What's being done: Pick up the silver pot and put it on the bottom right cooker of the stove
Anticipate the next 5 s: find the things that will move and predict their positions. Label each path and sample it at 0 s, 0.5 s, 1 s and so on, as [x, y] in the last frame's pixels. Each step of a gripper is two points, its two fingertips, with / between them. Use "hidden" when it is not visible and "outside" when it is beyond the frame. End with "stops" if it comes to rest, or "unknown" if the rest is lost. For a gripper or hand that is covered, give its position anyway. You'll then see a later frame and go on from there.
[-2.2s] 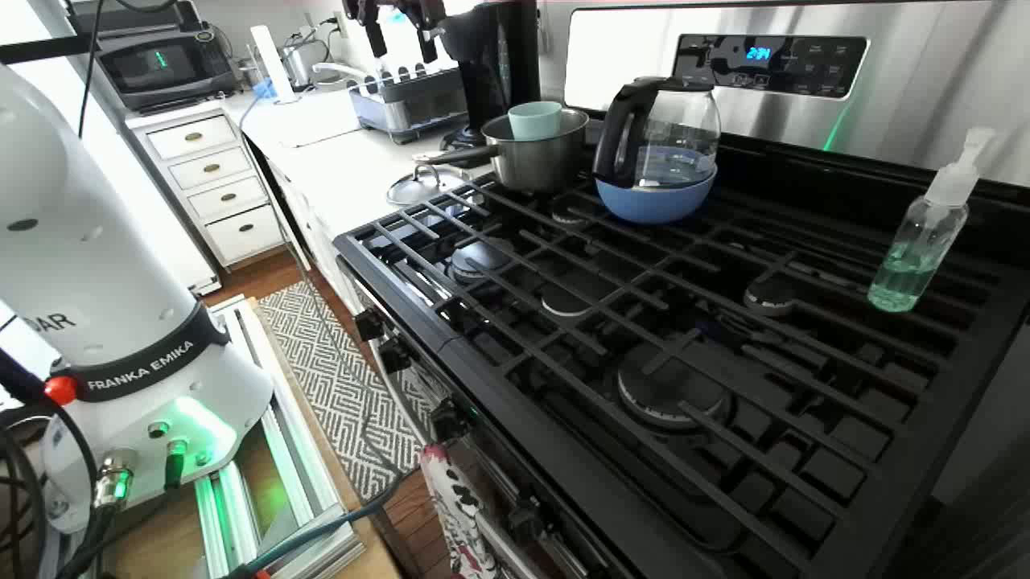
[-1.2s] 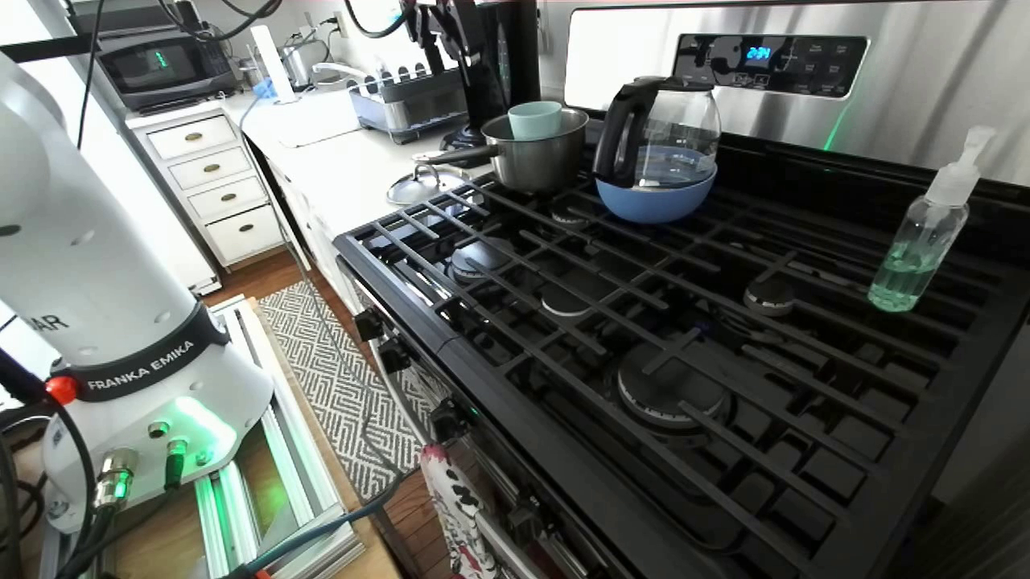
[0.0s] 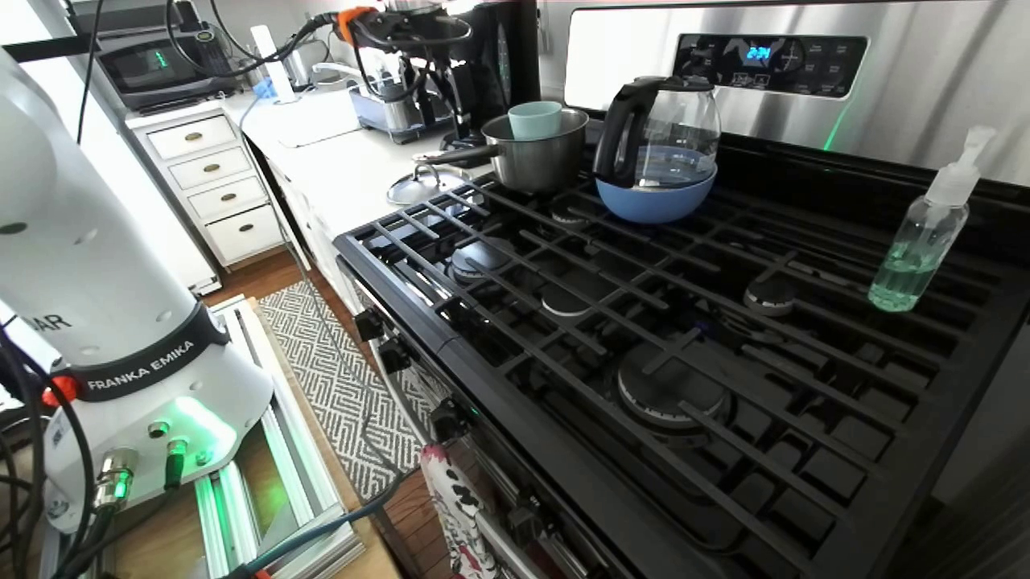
silver pot: [531, 151] [531, 151] [531, 151] [531, 151] [531, 151] [531, 151] [531, 151] [531, 151] [533, 147] [537, 138] [531, 128]
mint green cup: [536, 130] [536, 130] [536, 130] [536, 130] [536, 130] [536, 130] [536, 130] [536, 130] [540, 127] [546, 117] [542, 105]
gripper: [464, 138]/[433, 126] [459, 158]/[430, 145] [471, 170]/[441, 156] [469, 190]/[439, 175] [458, 191]/[429, 176] [449, 180]/[421, 168] [461, 177]/[438, 168] [453, 192]/[445, 189] [462, 175]/[459, 174] [490, 155]/[486, 155] [495, 156]/[490, 155]

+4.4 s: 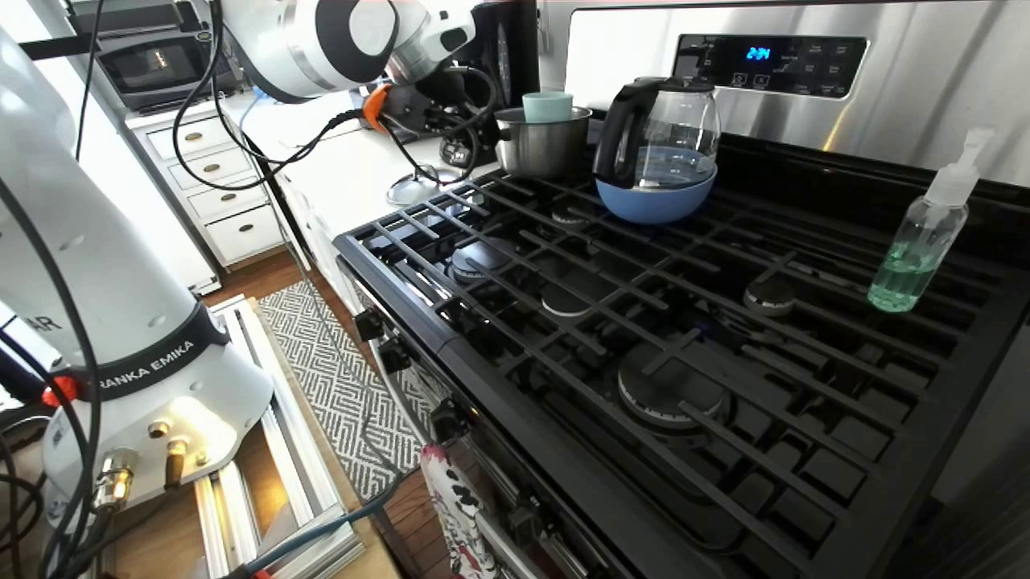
silver pot: [538, 140] [532, 130] [526, 123] [514, 135] [516, 135] [521, 133] [528, 124] [520, 120] [509, 111] [534, 62] [562, 32]
mint green cup: [547, 119] [543, 107] [537, 99] [525, 115] [527, 116] [532, 114] [539, 102] [532, 99] [523, 89] [545, 36] [569, 4]
gripper: [485, 156]/[481, 156] [494, 159]/[489, 158] [494, 150]/[490, 150] [485, 168]/[480, 168] [485, 169]/[480, 169] [491, 167]/[487, 167] [499, 153]/[495, 153] [494, 149]/[489, 150] [474, 147]/[470, 147] [495, 92]/[490, 92] [507, 46]/[502, 46]

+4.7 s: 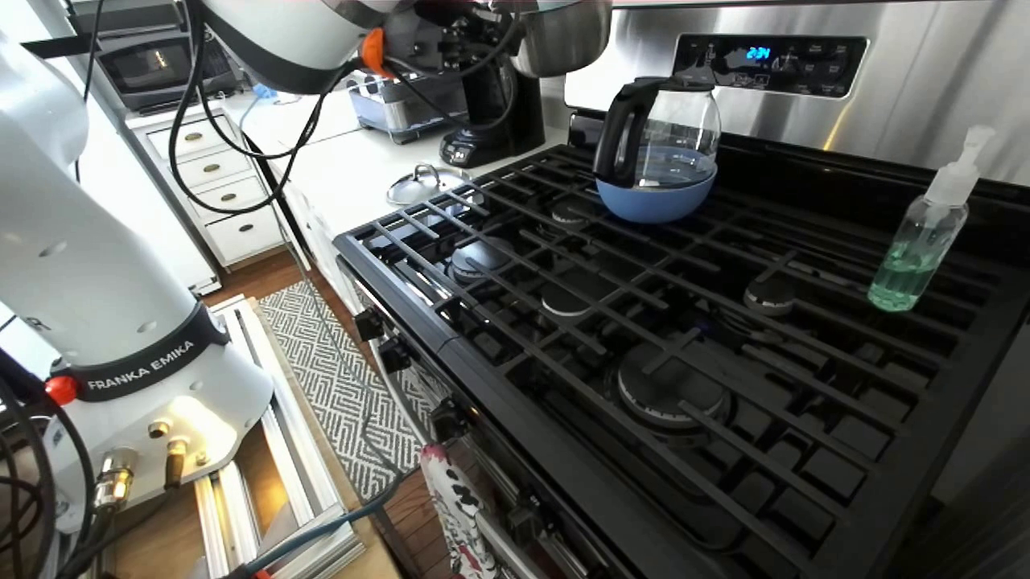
silver pot: [552, 32] [570, 33] [588, 33] [606, 26] hidden hidden hidden [882, 116] [855, 164] [823, 230] [810, 266]
mint green cup: [560, 5] [576, 4] [592, 3] [605, 2] hidden hidden hidden [888, 45] [837, 115] [800, 197] [780, 245]
gripper: [505, 64]/[500, 64] [507, 44]/[502, 44] [514, 77]/[509, 77] [530, 55]/[525, 54] outside outside [656, 6]/[655, 3] [647, 94]/[648, 89] [612, 174]/[614, 169] [601, 215]/[603, 210] [593, 245]/[596, 239]

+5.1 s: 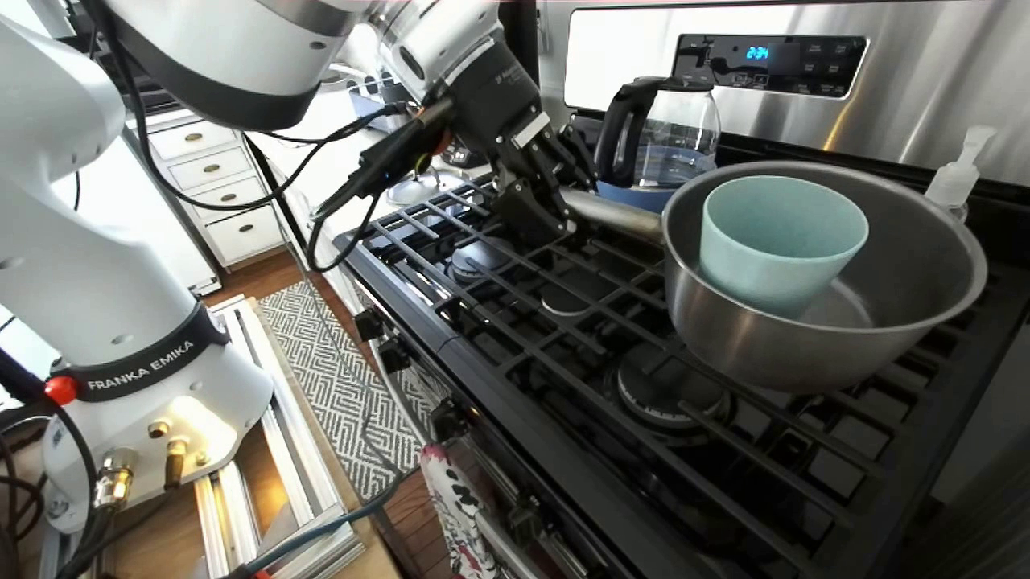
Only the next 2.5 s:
silver pot: [808, 270] [806, 296] [803, 322] [802, 340] stops
mint green cup: [777, 251] [770, 275] [763, 299] [758, 315] stops
gripper: [595, 242]/[598, 237] [596, 254]/[600, 249] [601, 286]/[605, 281] [612, 292]/[620, 283] [597, 284]/[620, 255] [570, 247]/[607, 212]

